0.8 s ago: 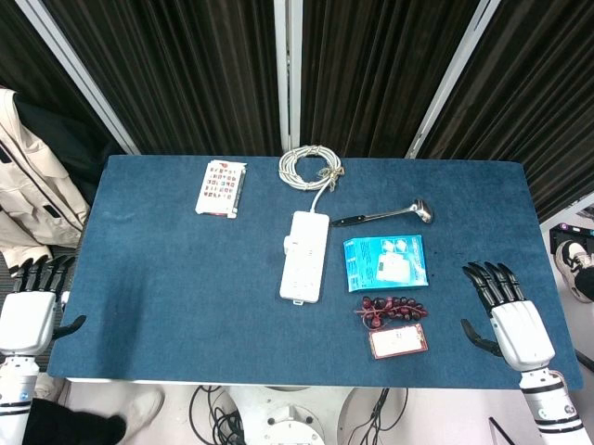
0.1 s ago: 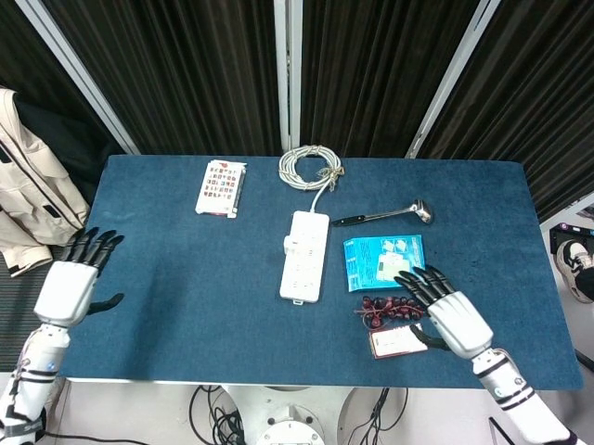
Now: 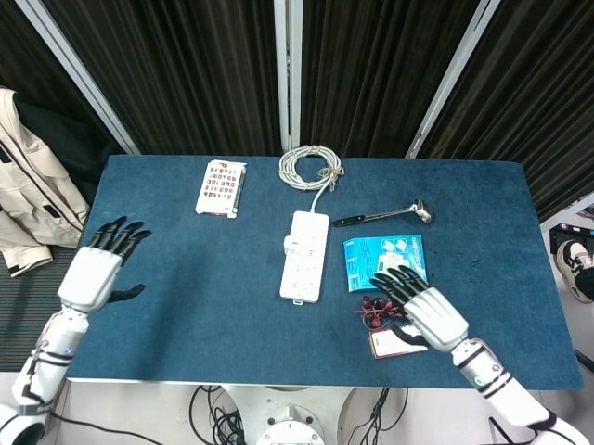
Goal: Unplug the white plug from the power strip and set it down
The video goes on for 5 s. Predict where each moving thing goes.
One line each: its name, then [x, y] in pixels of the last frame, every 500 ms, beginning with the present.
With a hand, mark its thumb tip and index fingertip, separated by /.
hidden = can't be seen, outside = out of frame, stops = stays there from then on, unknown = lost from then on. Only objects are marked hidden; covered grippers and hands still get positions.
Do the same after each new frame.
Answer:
white plug: [292, 245] [292, 245] [292, 245] hidden hidden [290, 243] [288, 242] hidden hidden [235, 231] [235, 234]
left robot hand: [144, 286]/[150, 232] [240, 262]/[261, 222] [284, 260]/[308, 231] [292, 259]/[312, 239] [295, 256]/[310, 241] [296, 252]/[307, 239] [294, 249]/[303, 238] [289, 242]/[299, 229] [249, 246]/[263, 213] [192, 254]/[202, 204] [89, 274]/[77, 220]
right robot hand: [392, 326]/[370, 280] [334, 322]/[308, 282] [318, 321]/[291, 284] [316, 321]/[291, 285] [315, 321]/[290, 286] [314, 320]/[289, 286] [314, 320]/[289, 286] [314, 321]/[290, 286] [341, 308]/[317, 271] [384, 298]/[364, 256] [468, 298]/[463, 248]

